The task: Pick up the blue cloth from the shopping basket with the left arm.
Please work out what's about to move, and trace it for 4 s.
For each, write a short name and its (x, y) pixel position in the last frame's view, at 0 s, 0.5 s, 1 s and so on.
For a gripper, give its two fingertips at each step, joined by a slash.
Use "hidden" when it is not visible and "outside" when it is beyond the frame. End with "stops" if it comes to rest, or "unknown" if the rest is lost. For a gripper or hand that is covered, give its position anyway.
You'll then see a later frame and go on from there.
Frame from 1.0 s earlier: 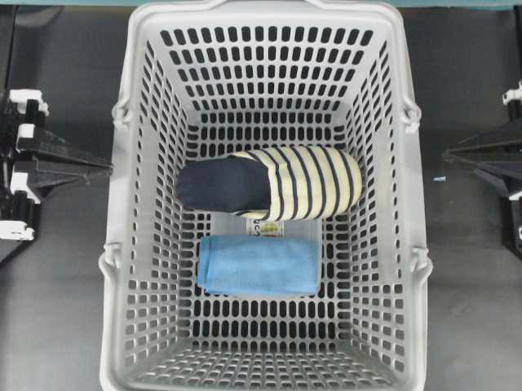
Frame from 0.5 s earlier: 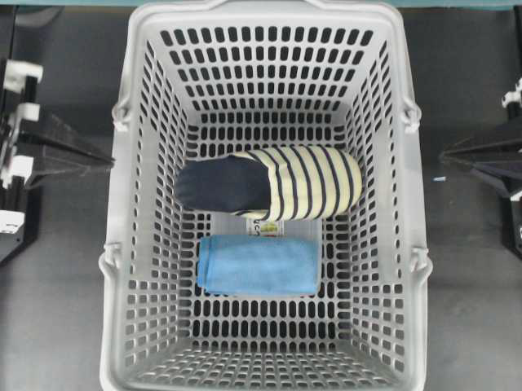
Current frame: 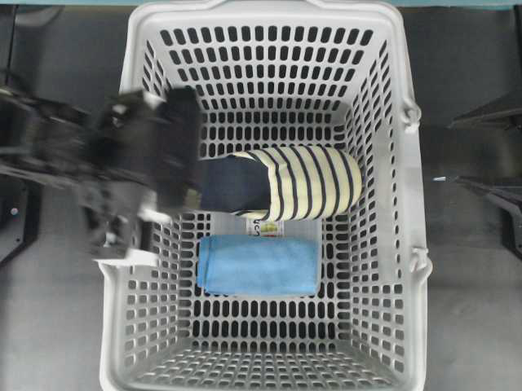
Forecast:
blue cloth: (259, 265) (259, 265) (259, 265) (260, 261) (264, 253) (265, 242) (257, 239) (234, 236) (216, 233)
robot's left gripper: (219, 192)/(217, 210) (283, 228)/(273, 293) (284, 241)/(280, 300) (273, 259)/(271, 280) (295, 254)/(294, 269) (296, 228)/(294, 247) (296, 228)/(295, 247) (262, 222)/(260, 241) (225, 217)/(222, 235)

